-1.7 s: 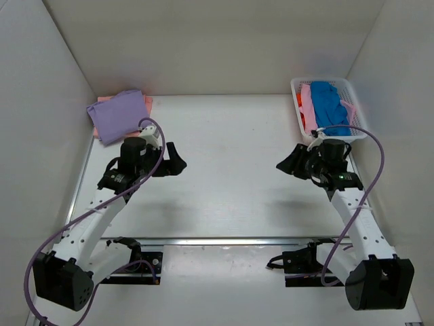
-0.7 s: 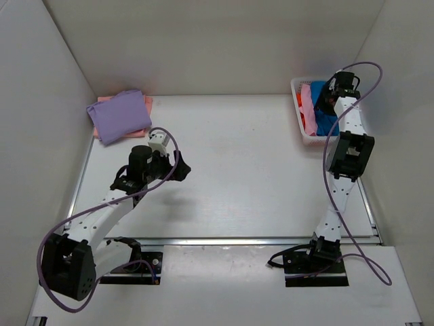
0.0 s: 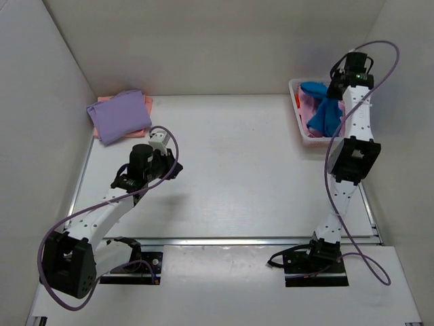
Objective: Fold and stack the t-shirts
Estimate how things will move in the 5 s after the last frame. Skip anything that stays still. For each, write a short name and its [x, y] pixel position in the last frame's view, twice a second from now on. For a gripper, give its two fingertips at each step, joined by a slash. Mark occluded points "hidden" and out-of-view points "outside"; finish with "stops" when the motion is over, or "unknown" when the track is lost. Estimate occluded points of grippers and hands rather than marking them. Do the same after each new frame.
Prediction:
blue t-shirt: [325, 107] [272, 140] [220, 172] [218, 174] [219, 174] [219, 173] [224, 164] [224, 166] [224, 173] stops
robot's left gripper: [180, 166]/[182, 166] [177, 160]/[179, 161] [176, 166]/[184, 168] [200, 186]/[208, 186] [211, 196]/[221, 195] [219, 195]/[219, 195] [149, 140]/[149, 140] [141, 147]/[141, 147] [152, 172]/[161, 171] [155, 186]/[167, 185] [170, 187]/[181, 185]
robot's right gripper: [329, 95]/[329, 95] [319, 78]/[320, 78] [229, 167]/[235, 166] [239, 174]/[244, 174] [236, 184]/[237, 183] [237, 182]/[237, 182] [297, 136]/[297, 136] [306, 144]/[306, 144] [280, 161]/[283, 162] [282, 173]/[286, 175] [277, 187]/[282, 188]

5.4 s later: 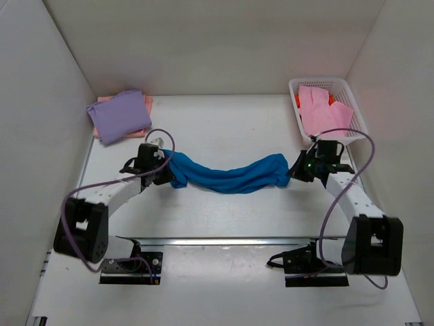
blue t-shirt: [226, 175] [226, 175] [226, 175] [226, 175] [234, 171] [234, 171] [234, 171] [234, 171] [234, 171] [229, 161] [214, 140]
robot's left gripper: [174, 176]/[174, 176] [166, 160]/[171, 158] [157, 175]/[168, 171] [165, 174]/[165, 174] [152, 153]/[156, 152] [161, 177]/[175, 173] [171, 170]/[171, 170] [156, 158]/[167, 155] [165, 170]/[178, 167] [173, 166]/[173, 166] [110, 90]/[110, 90]
robot's right gripper: [286, 173]/[286, 173] [284, 173]/[291, 176] [280, 175]/[287, 179] [281, 177]/[281, 177] [293, 157]/[293, 157] [284, 163]/[284, 163] [284, 165]/[284, 165] [286, 165]/[286, 165] [286, 165]/[286, 165] [286, 165]/[286, 165] [322, 131]/[322, 131]

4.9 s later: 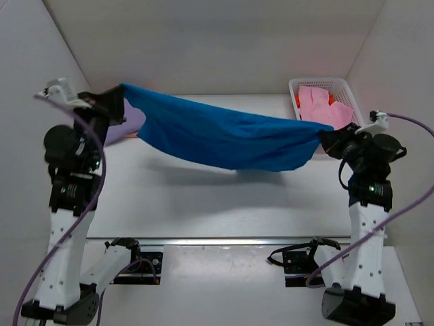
blue t-shirt: [217, 134] [208, 156] [226, 181] [219, 174] [218, 174] [218, 174] [218, 174] [219, 172] stops
robot's left gripper: [119, 87]/[119, 87] [89, 102]/[89, 102] [136, 112]/[136, 112] [139, 124]/[147, 122] [157, 167]/[165, 165] [163, 206]/[176, 205] [165, 222]/[178, 221] [169, 203]/[180, 202] [169, 187]/[180, 187] [161, 205]/[170, 204] [166, 205]/[166, 205]
robot's right gripper: [319, 133]/[319, 133] [326, 127]/[326, 127] [302, 118]/[302, 118] [279, 123]/[284, 124] [286, 175]/[294, 176] [284, 205]/[296, 209] [279, 210]/[294, 215] [275, 212]/[289, 217] [276, 205]/[290, 210] [276, 200]/[291, 205] [283, 201]/[298, 206]

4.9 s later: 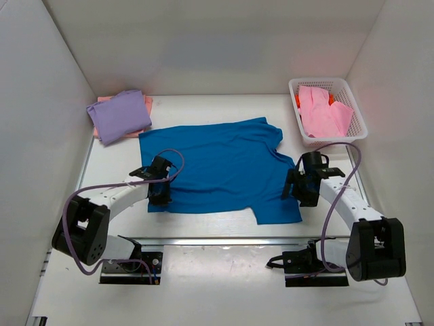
blue t-shirt: [220, 170] [221, 165] [226, 145] [232, 153] [232, 190] [227, 180] [224, 174] [223, 173] [223, 173] [223, 173] [224, 167]
robot's left gripper: [166, 205]/[166, 205] [165, 203]/[165, 203] [154, 138]/[154, 138] [113, 118]/[113, 118] [130, 116]/[130, 116] [160, 139]/[160, 139] [148, 130]/[161, 125] [149, 180]/[163, 177] [152, 200]/[167, 200] [154, 213]/[170, 213] [153, 198]/[168, 198]
robot's right gripper: [283, 198]/[298, 204] [291, 211]/[291, 211] [297, 146]/[297, 146] [355, 119]/[355, 119] [332, 86]/[332, 86] [275, 107]/[275, 107] [264, 95]/[274, 97] [283, 164]/[294, 167] [286, 196]/[298, 200] [274, 217]/[285, 220] [270, 205]/[281, 209]

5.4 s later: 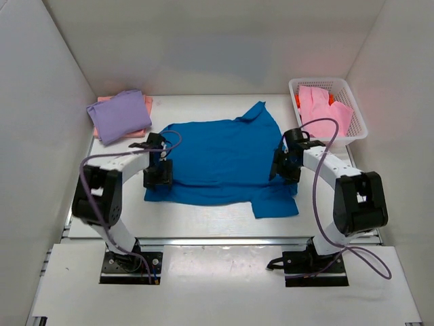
blue t-shirt: [224, 162] [223, 163] [222, 163] [222, 164] [222, 153] [222, 138] [220, 146] [221, 152] [233, 95] [219, 135] [218, 158]
robot's left gripper: [155, 189]/[170, 188] [150, 201]/[164, 199] [141, 201]/[157, 197] [143, 201]/[155, 197] [152, 197]/[152, 197] [136, 117]/[136, 117] [86, 94]/[86, 94] [145, 121]/[145, 121] [126, 68]/[126, 68] [147, 162]/[147, 162] [150, 193]/[150, 193]
robot's right gripper: [271, 179]/[282, 182] [281, 192]/[293, 196] [285, 205]/[296, 209] [289, 205]/[300, 209] [282, 209]/[282, 209] [309, 123]/[309, 123] [344, 91]/[344, 91] [296, 101]/[296, 101] [339, 40]/[339, 40] [290, 153]/[290, 153] [285, 198]/[285, 198]

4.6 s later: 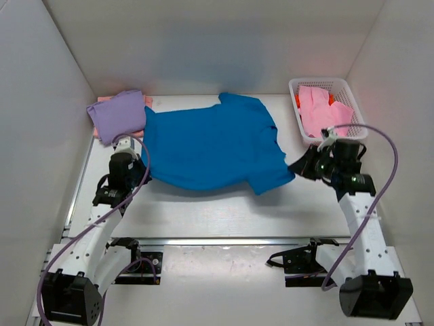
blue t-shirt: [216, 145] [218, 161] [217, 155] [218, 149] [218, 146] [218, 146] [219, 152] [219, 169] [218, 182] stops
robot's left gripper: [147, 170]/[147, 170] [149, 195]/[149, 195] [148, 180]/[148, 180] [150, 168]/[150, 168] [143, 157]/[151, 153] [146, 165]/[154, 161] [157, 167]/[165, 164] [156, 198]/[165, 196] [141, 190]/[152, 187] [143, 160]/[152, 157] [142, 154]/[154, 151]
robot's right gripper: [289, 168]/[289, 168] [285, 199]/[285, 199] [284, 179]/[284, 179] [282, 153]/[282, 153] [277, 133]/[279, 134] [268, 153]/[268, 153] [265, 173]/[265, 173] [265, 199]/[265, 199] [273, 203]/[273, 203] [270, 158]/[271, 158] [269, 147]/[271, 148]

